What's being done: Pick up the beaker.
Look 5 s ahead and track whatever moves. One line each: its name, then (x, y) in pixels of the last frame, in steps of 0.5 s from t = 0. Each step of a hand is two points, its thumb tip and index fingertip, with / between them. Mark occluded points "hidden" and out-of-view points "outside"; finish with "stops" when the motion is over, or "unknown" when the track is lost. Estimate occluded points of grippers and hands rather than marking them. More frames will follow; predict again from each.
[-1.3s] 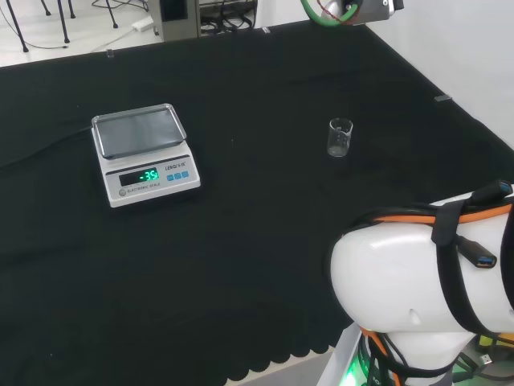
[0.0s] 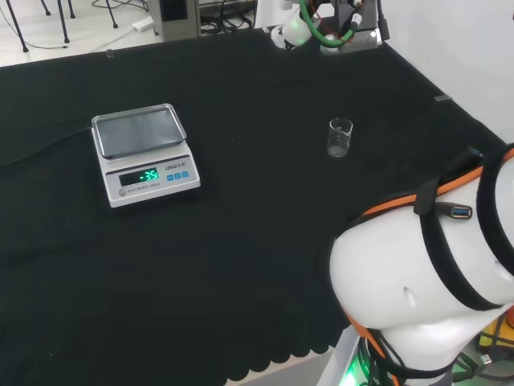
white robot hand: (279, 39)/(287, 6) (302, 43)/(308, 13) (311, 58)/(315, 31) (322, 71)/(326, 46) (331, 69)/(336, 46) (336, 78)/(340, 57) (336, 97)/(340, 76) (333, 113)/(337, 88) (331, 129)/(334, 101) (332, 139)/(333, 111) (332, 145)/(332, 119)

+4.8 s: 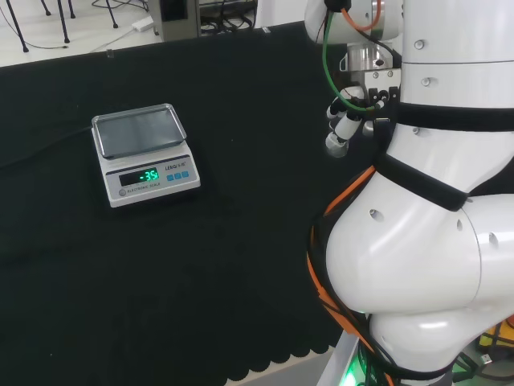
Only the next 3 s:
small clear glass beaker: (339, 138) (337, 139) (334, 140) (333, 138) (332, 133) (331, 125) (327, 114)
white robot hand: (333, 144)/(333, 117) (331, 146)/(330, 123) (330, 143)/(328, 129) (328, 140)/(327, 125) (327, 136)/(326, 120) (327, 129)/(325, 112) (322, 117)/(319, 100)

